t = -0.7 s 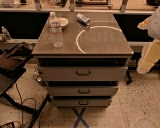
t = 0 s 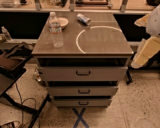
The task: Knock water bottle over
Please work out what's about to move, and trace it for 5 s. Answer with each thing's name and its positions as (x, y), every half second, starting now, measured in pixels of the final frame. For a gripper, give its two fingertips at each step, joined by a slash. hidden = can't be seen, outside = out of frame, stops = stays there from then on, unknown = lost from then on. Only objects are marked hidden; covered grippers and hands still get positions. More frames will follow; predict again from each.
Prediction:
clear plastic water bottle: (56, 31) (56, 31) (56, 31) (56, 31) (56, 31) (56, 31) (56, 31) (56, 31) (55, 31) (54, 31) (52, 31)
robot gripper with yellow fingers: (134, 66)/(135, 23) (117, 59)/(125, 26) (100, 53)/(114, 28) (98, 51)/(113, 27) (90, 49)/(106, 26) (78, 45)/(95, 24) (67, 41)/(83, 21) (58, 37)/(72, 19) (52, 33)/(63, 19) (48, 29)/(55, 20) (46, 29)/(52, 21)

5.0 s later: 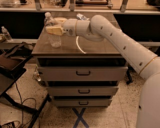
clear plastic water bottle: (52, 31) (52, 30) (53, 30) (55, 27) (60, 25) (64, 26) (64, 28) (63, 30) (60, 35) (54, 37) (50, 38)
robot gripper with yellow fingers: (46, 29)/(52, 21) (46, 29)/(52, 22) (47, 29)/(52, 21) (48, 26)/(53, 18) (53, 26)/(57, 18) (57, 27)/(61, 19) (57, 29)/(60, 21) (57, 34)/(60, 25) (56, 40)/(58, 31) (51, 43)/(52, 33) (48, 45)/(48, 35)

